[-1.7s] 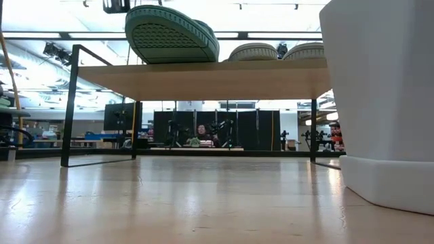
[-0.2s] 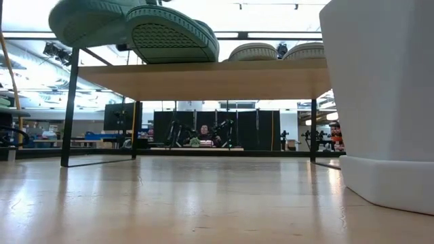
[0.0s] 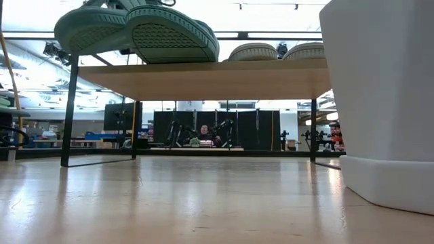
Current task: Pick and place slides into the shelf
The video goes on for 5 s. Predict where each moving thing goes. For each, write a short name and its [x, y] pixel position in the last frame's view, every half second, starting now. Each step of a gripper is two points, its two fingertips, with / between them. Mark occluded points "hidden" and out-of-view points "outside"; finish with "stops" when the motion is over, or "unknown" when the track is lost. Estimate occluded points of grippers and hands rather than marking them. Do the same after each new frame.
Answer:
green slide sandal: [173, 37] [173, 37] [171, 38] [170, 38] [170, 38] [170, 38] [169, 38] [169, 39] [167, 40] stops
black robot gripper: [119, 20]/[123, 11] [121, 23]/[126, 14] [122, 25]/[128, 16] [121, 26]/[127, 17] [121, 26]/[126, 17] [121, 26]/[126, 17] [121, 26]/[126, 17] [120, 27]/[127, 18] [119, 29]/[129, 19] [117, 30]/[132, 21] [115, 32]/[136, 22]

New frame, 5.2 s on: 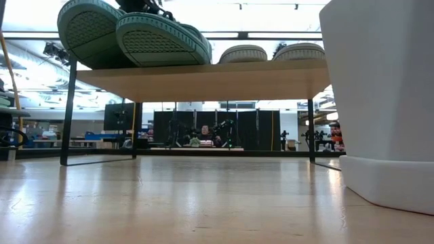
green slide sandal: [106, 37] [106, 37] [106, 37] [106, 37] [106, 37] [106, 37] [106, 37] [107, 37] [108, 38] [116, 37] [119, 38]
green slide sandal: [165, 41] [165, 41] [165, 41] [165, 41] [165, 41] [165, 41] [165, 42] [166, 42] [169, 43] [177, 42] [180, 41]
wooden shelf with black legs: [212, 90] [212, 90] [212, 90] [212, 90] [212, 90] [212, 90] [212, 90] [213, 90] [216, 90] [222, 90] [224, 90]
black robot gripper: [115, 31]/[138, 22] [132, 24]/[157, 19] outside outside outside outside [123, 30]/[139, 30] [122, 36]/[135, 36] [128, 37]/[139, 37] [136, 37]/[148, 37] [140, 37]/[151, 37]

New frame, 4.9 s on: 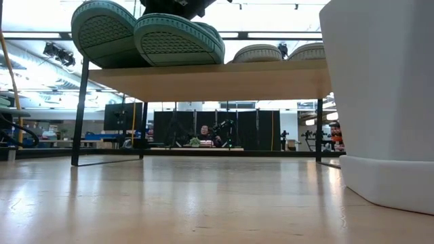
black robot gripper: [139, 37]/[151, 37] [142, 38]/[153, 38] [143, 35]/[155, 35] [139, 21]/[151, 22] outside outside outside outside outside outside outside

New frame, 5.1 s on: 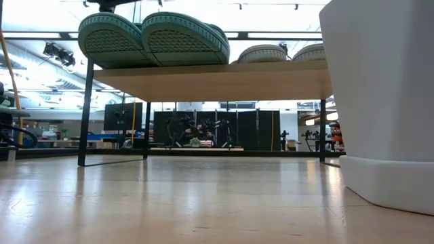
black robot gripper: outside [109, 29]/[121, 25] [94, 56]/[109, 52] [92, 65]/[109, 60] [95, 72]/[111, 67] stops

